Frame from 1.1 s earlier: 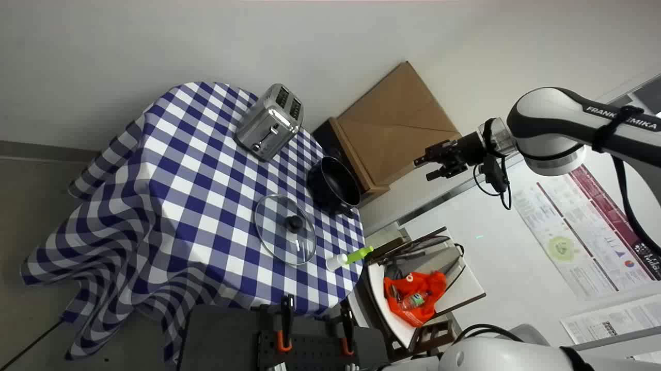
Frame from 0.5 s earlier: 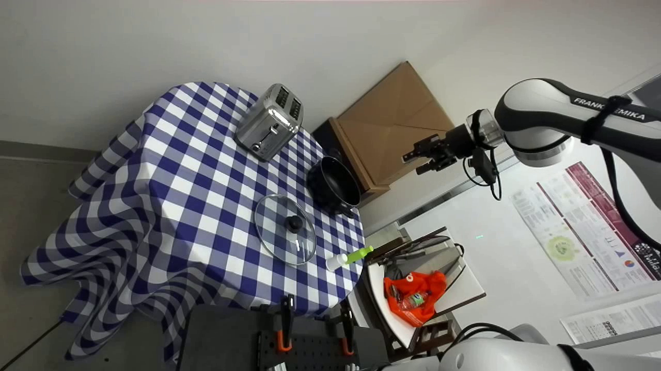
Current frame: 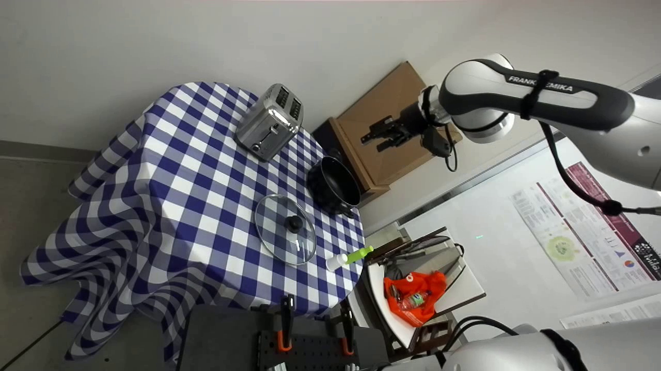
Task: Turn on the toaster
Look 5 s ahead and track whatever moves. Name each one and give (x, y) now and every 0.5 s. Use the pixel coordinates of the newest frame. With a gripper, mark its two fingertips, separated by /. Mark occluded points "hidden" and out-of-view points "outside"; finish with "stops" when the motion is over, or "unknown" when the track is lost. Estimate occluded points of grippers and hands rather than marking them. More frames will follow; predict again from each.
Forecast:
toaster lever: (274, 130) (274, 130) (274, 130) (274, 130) (274, 130) (274, 130) (274, 130) (273, 130) (273, 131) (267, 137) (260, 143)
gripper: (378, 149)/(362, 143) (340, 134)/(322, 132) (307, 126)/(294, 128) (294, 126)/(292, 127) (285, 128)/(285, 128) (283, 121)/(283, 121) (278, 125)/(277, 125) (277, 131)/(277, 131) (271, 134)/(271, 134) (267, 139)/(267, 139) (262, 143)/(262, 143)

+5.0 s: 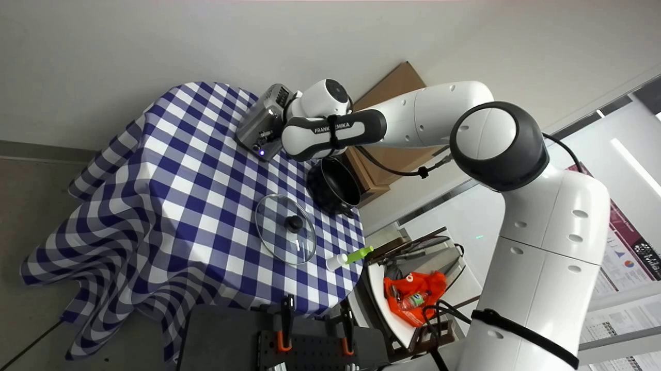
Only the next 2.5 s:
gripper: (262, 143)/(262, 143) (261, 144)/(261, 144) (285, 144)/(284, 144) (317, 154)/(316, 153) (331, 173)/(320, 163) (363, 184)/(344, 169)

